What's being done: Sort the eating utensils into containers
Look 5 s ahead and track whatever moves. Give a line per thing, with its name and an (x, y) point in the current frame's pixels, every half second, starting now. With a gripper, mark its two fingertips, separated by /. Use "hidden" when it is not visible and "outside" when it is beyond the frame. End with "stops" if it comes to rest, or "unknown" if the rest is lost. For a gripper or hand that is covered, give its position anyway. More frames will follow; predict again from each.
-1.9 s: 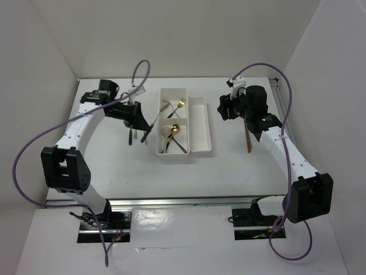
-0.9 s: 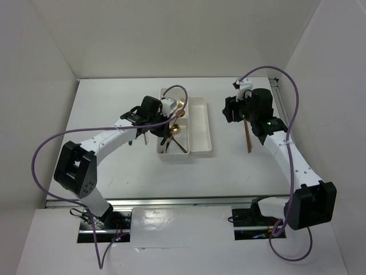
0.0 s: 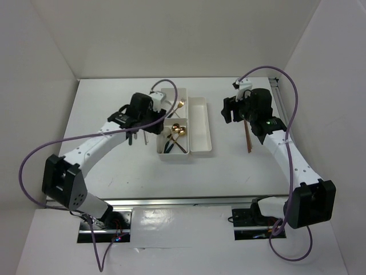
gold fork with dark green handle: (131, 129) (131, 129) (131, 129) (131, 127) (135, 115) (166, 104) (180, 103) (178, 106) (175, 107) stops
robot's left gripper: (153, 124)/(163, 128) (124, 133)/(128, 133) (126, 137)/(130, 137) (129, 134)/(133, 134) (132, 113)/(132, 113) (170, 89)/(170, 89) (175, 111)/(175, 111) (172, 109)/(172, 109) (165, 107)/(172, 110) (158, 89)/(168, 93) (126, 102)/(139, 106)
robot's right gripper: (222, 112)/(235, 106) (222, 112)/(234, 107) (222, 112)/(234, 107) (222, 112)/(235, 107) (223, 112)/(234, 108) (227, 113)/(238, 109) (229, 115)/(241, 112) (229, 117)/(241, 113) (229, 118)/(242, 114) (238, 129)/(243, 127) (248, 139)/(251, 139)

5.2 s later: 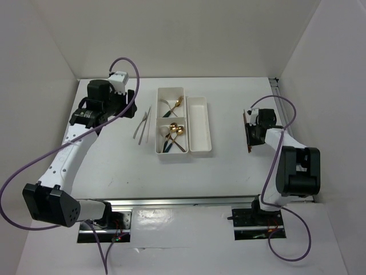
white chopstick: (254, 129) (254, 129) (254, 129) (254, 129) (254, 129) (253, 127) (243, 120) (207, 98) (201, 114) (197, 128) (202, 129)
robot's left gripper: (123, 105)/(136, 108) (118, 105)/(132, 107) (120, 104)/(134, 106) (120, 101)/(133, 103) (120, 99)/(133, 101) (119, 98)/(133, 100) (118, 104)/(132, 105) (104, 103)/(124, 104) (95, 105)/(116, 106) (106, 115)/(125, 116) (126, 129)/(132, 130)
robot's right gripper: (248, 143)/(252, 142) (249, 145)/(252, 144) (252, 142)/(254, 142) (252, 138)/(254, 137) (253, 135)/(256, 135) (253, 132)/(253, 132) (255, 124)/(255, 124) (202, 106)/(202, 106) (196, 119)/(196, 119) (200, 124)/(207, 127) (216, 105)/(222, 105)

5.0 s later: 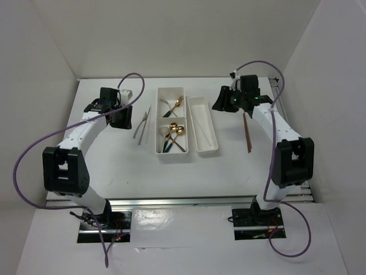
silver fork: (140, 125) (140, 125) (140, 125) (137, 124) (135, 123) (133, 123) (133, 123) (133, 123) (132, 122) (145, 110) (167, 97)
robot's left gripper: (124, 126)/(131, 127) (132, 121)/(141, 124) (135, 121)/(142, 124) (137, 122)/(139, 123) (135, 121)/(141, 123) (134, 116)/(140, 118) (125, 117)/(133, 118) (126, 122)/(134, 122) (131, 117)/(132, 117) (135, 109)/(135, 109) (179, 93)/(179, 93)
robot's right gripper: (213, 108)/(219, 108) (230, 109)/(237, 108) (238, 110)/(245, 109) (241, 110)/(246, 110) (242, 110)/(247, 110) (241, 112)/(247, 112) (240, 113)/(245, 113) (240, 114)/(245, 114) (240, 114)/(245, 114) (241, 115)/(244, 115) (239, 114)/(249, 114)

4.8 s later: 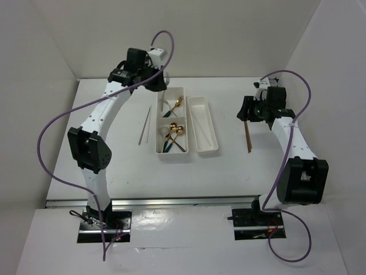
silver fork: (164, 93) (170, 103) stops
robot's left gripper: (166, 88)/(166, 88) (174, 100)/(174, 100) (172, 98)/(172, 98) (166, 99)/(174, 104) (152, 78)/(163, 83) (152, 86)/(162, 91) (148, 85)/(158, 89) (146, 83)/(157, 87) (148, 83)/(158, 87) (147, 81)/(157, 85) (147, 80)/(157, 84)
robot's right gripper: (238, 115)/(247, 115) (242, 115)/(252, 114) (242, 117)/(252, 116) (246, 125)/(252, 124) (250, 145)/(254, 144) (250, 151)/(253, 150) (248, 152)/(249, 152) (246, 149)/(249, 149) (246, 143)/(249, 143) (249, 139)/(251, 139) (249, 139)/(249, 139)

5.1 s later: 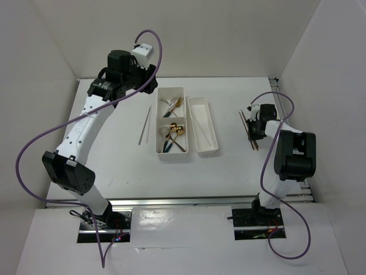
silver chopstick: (145, 125) (145, 125) (145, 125) (145, 125) (145, 125) (145, 125) (145, 125) (144, 124) (140, 119) (154, 95) (190, 104)
copper chopstick: (246, 131) (246, 102) (204, 106) (198, 125) stops
robot's left gripper: (147, 80)/(157, 84) (143, 88)/(153, 92) (124, 88)/(144, 92) (120, 92)/(140, 95) (135, 131)/(141, 133) (136, 135)/(142, 138) (136, 135)/(142, 137) (141, 131)/(142, 131) (135, 124)/(135, 124) (148, 86)/(148, 86) (192, 113)/(192, 113)
robot's right gripper: (249, 139)/(249, 139) (248, 111)/(248, 111) (206, 115)/(206, 115) (199, 125)/(205, 125) (210, 104)/(217, 102) (227, 107)/(234, 105) (228, 106)/(235, 104) (230, 106)/(237, 104) (232, 107)/(237, 106) (234, 110)/(240, 109) (241, 109)/(245, 109)

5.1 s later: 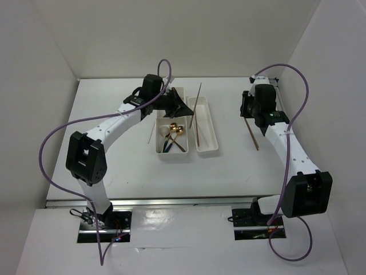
silver chopstick: (196, 105) (199, 122) (198, 124) (202, 127) stops
copper chopstick: (250, 130) (250, 130) (250, 130) (250, 130) (250, 130) (250, 130) (250, 130) (250, 129) (247, 127) (242, 129) (239, 121)
robot's left gripper: (193, 113)/(193, 113) (198, 130)/(198, 130) (198, 129)/(198, 129) (199, 125)/(206, 121) (178, 76)/(194, 82) (119, 91)/(136, 93) (111, 90)/(127, 90) (111, 88)/(126, 87) (108, 86)/(124, 85) stops
robot's right gripper: (241, 109)/(245, 109) (242, 111)/(246, 111) (243, 110)/(246, 110) (242, 113)/(247, 112) (247, 136)/(254, 133) (257, 143)/(260, 142) (255, 148)/(258, 148) (256, 149)/(259, 148) (250, 142)/(252, 142) (245, 139)/(247, 139) (246, 138)/(246, 138)

